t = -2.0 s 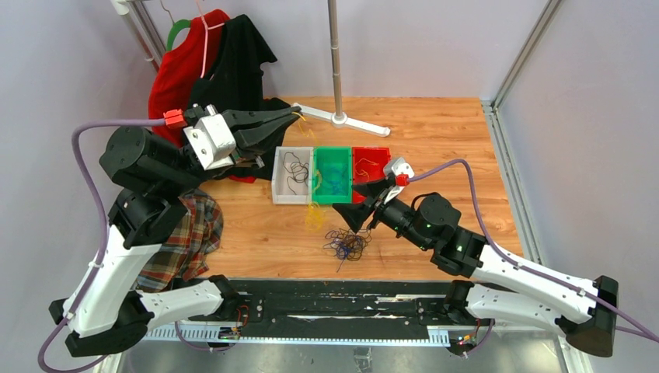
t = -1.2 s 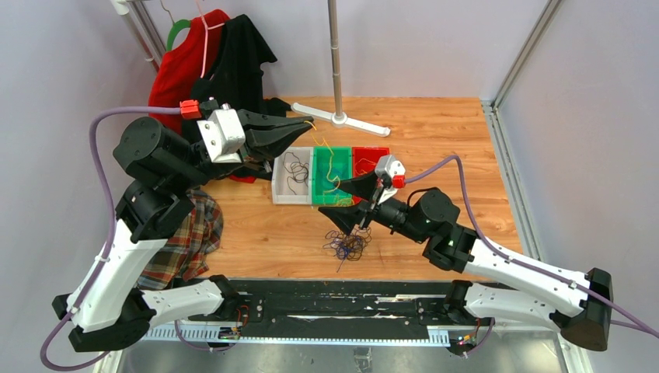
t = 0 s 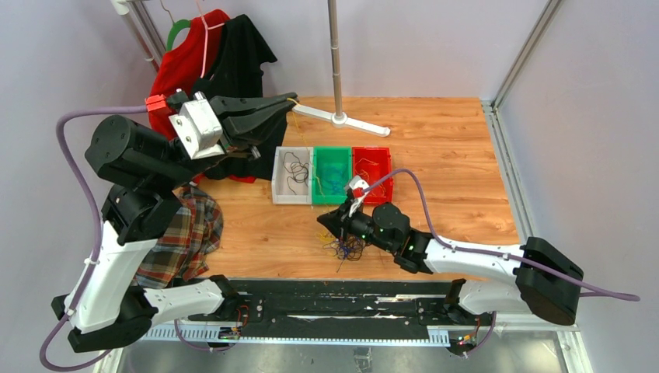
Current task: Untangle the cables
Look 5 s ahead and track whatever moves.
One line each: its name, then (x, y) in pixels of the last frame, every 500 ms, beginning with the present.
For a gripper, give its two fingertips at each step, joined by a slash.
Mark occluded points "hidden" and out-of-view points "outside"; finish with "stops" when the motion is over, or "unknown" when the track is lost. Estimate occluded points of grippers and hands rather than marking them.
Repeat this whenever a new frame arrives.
long yellow cable: (312, 175) (302, 159) (286, 142) (270, 126) (275, 127) (279, 111) (305, 123) (338, 146) (361, 158) (369, 159) (371, 163)
thin yellow cable: (329, 239) (344, 248) (350, 251) (356, 253) (366, 260) (372, 265) stops
blue cable: (347, 245) (347, 244) (349, 244) (351, 243) (356, 241) (360, 240) stops
blue cable: (348, 249) (349, 247) (352, 247) (355, 247) (361, 247) (367, 247) stops
robot's left gripper: (297, 95)/(297, 95) (248, 35)/(248, 35) outside outside outside (242, 16)/(242, 16) (323, 58)/(323, 58) (362, 41)/(362, 41) (379, 52)/(379, 52) (384, 39)/(384, 39) (394, 27)/(395, 27)
robot's right gripper: (318, 218)/(318, 217) (330, 229)/(330, 228) (334, 235)/(334, 234) (335, 238)/(336, 237) (343, 244)/(345, 243) (345, 223)/(350, 219) (334, 200)/(344, 192) (360, 156)/(369, 152) (363, 156)/(370, 153) (369, 149)/(375, 148) (379, 141)/(385, 140)

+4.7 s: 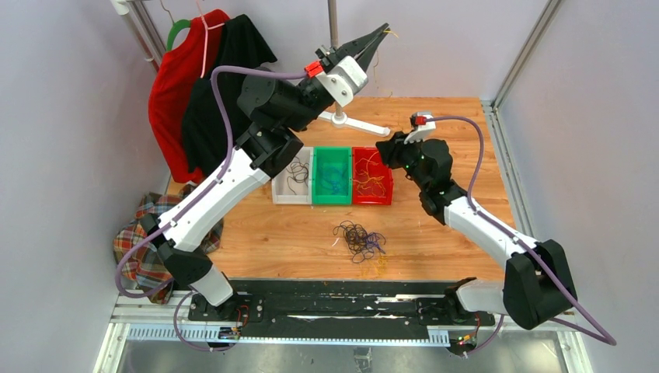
long yellow cable: (371, 159) (372, 167) (372, 175) (370, 176) (370, 178) stops
robot's left gripper: (390, 27)/(390, 27) (396, 46)/(396, 46) (378, 68)/(378, 69) (368, 89)/(368, 89) (371, 109)/(371, 109) (380, 154)/(380, 154) (378, 169)/(378, 169) (375, 167)/(375, 167) (375, 172)/(377, 177) (375, 141)/(379, 168) (349, 155)/(354, 185)
robot's right gripper: (377, 143)/(383, 142) (381, 140)/(387, 139) (378, 155)/(385, 155) (379, 181)/(397, 181) (402, 178)/(419, 182) (421, 178)/(435, 184) (418, 181)/(432, 186) (413, 179)/(426, 184) (415, 178)/(429, 183) (415, 178)/(432, 183) (395, 199)/(415, 201)

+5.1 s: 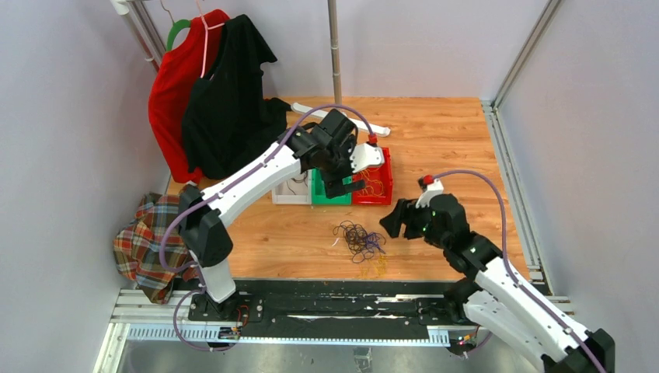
thin yellow cable: (373, 266) (373, 266) (375, 265) (384, 234) (376, 208) (367, 183) stops
robot's left gripper: (338, 165)/(344, 194) (331, 171)/(339, 199) (329, 170)/(338, 199) (327, 171)/(335, 201) (310, 155)/(324, 181) (304, 153)/(319, 179) (305, 154)/(319, 180) (316, 182)/(326, 205) (340, 209)/(347, 227) (351, 222)/(351, 225) (349, 224)/(349, 224)
robot's right gripper: (382, 220)/(400, 218) (372, 275)/(388, 267) (379, 261)/(379, 261) (393, 230)/(393, 230) (395, 178)/(396, 178) (370, 160)/(371, 160) (363, 166)/(383, 161) (373, 182)/(392, 180) (385, 225)/(401, 223) (379, 222)/(394, 220) (377, 222)/(393, 216)

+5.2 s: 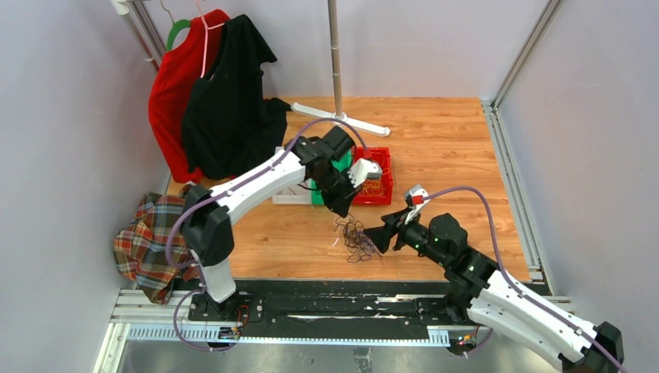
blue cable: (357, 234) (338, 238) (331, 233) (333, 223) (335, 209) (340, 181) (339, 180) (338, 179) (330, 168) (321, 116) (328, 133)
blue cable: (366, 243) (339, 245) (329, 249) (331, 252) (333, 251) (335, 227) (332, 229) (332, 233) (332, 227) (344, 234) (347, 236)
dark brown cable: (354, 239) (338, 245) (332, 251) (333, 258) (335, 264) stops
robot's left gripper: (346, 216)/(346, 216) (340, 215)/(340, 215) (339, 208)/(339, 208) (342, 193)/(342, 193) (343, 168)/(343, 168) (330, 142)/(330, 142) (329, 144)/(329, 144) (330, 145)/(330, 145) (329, 132)/(329, 132) (299, 85)/(299, 85) (303, 83)/(303, 83)
robot's right gripper: (365, 229)/(381, 217) (342, 217)/(359, 203) (328, 213)/(344, 199) (315, 214)/(330, 202) (327, 232)/(341, 223) (347, 239)/(361, 232) (341, 215)/(357, 199) (310, 210)/(324, 194) (321, 229)/(325, 224) (334, 245)/(338, 242) (337, 241)/(352, 230)

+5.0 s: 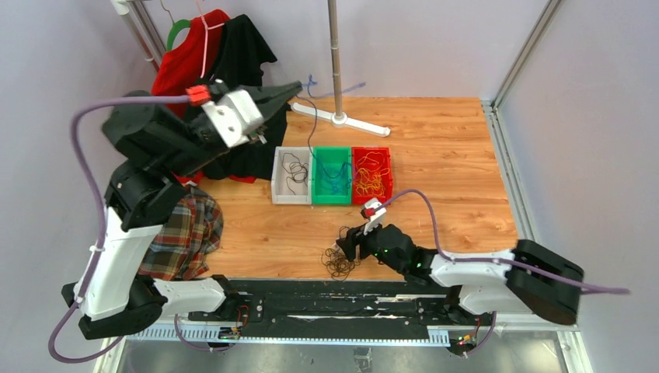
blue cable: (328, 134) (337, 158) (334, 170) (333, 178) stops
robot's left gripper: (304, 84)/(304, 84) (333, 124)/(333, 124) (338, 132)/(338, 132) (337, 155)/(337, 155) (339, 170)/(339, 170) (336, 171)/(338, 176) (336, 161)/(346, 182) (335, 201)/(343, 223) (338, 228)/(344, 234) (347, 222)/(347, 222) (336, 213)/(336, 214)
robot's right gripper: (337, 240)/(352, 230) (359, 217)/(379, 209) (378, 206)/(398, 202) (384, 204)/(403, 202) (387, 203)/(405, 202) (388, 204)/(406, 202) (389, 201)/(406, 199) (389, 203)/(406, 201) (390, 205)/(406, 203) (379, 209)/(398, 204) (346, 211)/(365, 199)

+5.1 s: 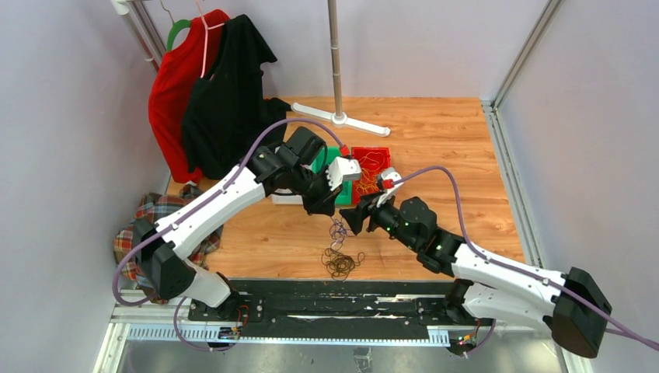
blue cable: (338, 231) (336, 233) (335, 221) (335, 205) (331, 188) (319, 141) (299, 93) (324, 147) (331, 162) (333, 170) (333, 176)
robot's left gripper: (334, 214)/(334, 214) (332, 210)/(332, 210) (331, 190)/(331, 190) (331, 183)/(331, 183) (326, 168)/(326, 168) (309, 107)/(309, 107) (269, 43)/(269, 43) (310, 106)/(310, 106) (333, 126)/(333, 126) (330, 126)/(331, 126) (333, 148)/(333, 148)
robot's right gripper: (340, 211)/(358, 198) (325, 209)/(342, 197) (340, 219)/(357, 208) (335, 227)/(349, 211) (321, 222)/(325, 218) (329, 239)/(334, 235) (332, 250)/(338, 246) (340, 227)/(356, 217) (360, 215)/(378, 208) (372, 215)/(389, 209) (373, 216)/(389, 211)

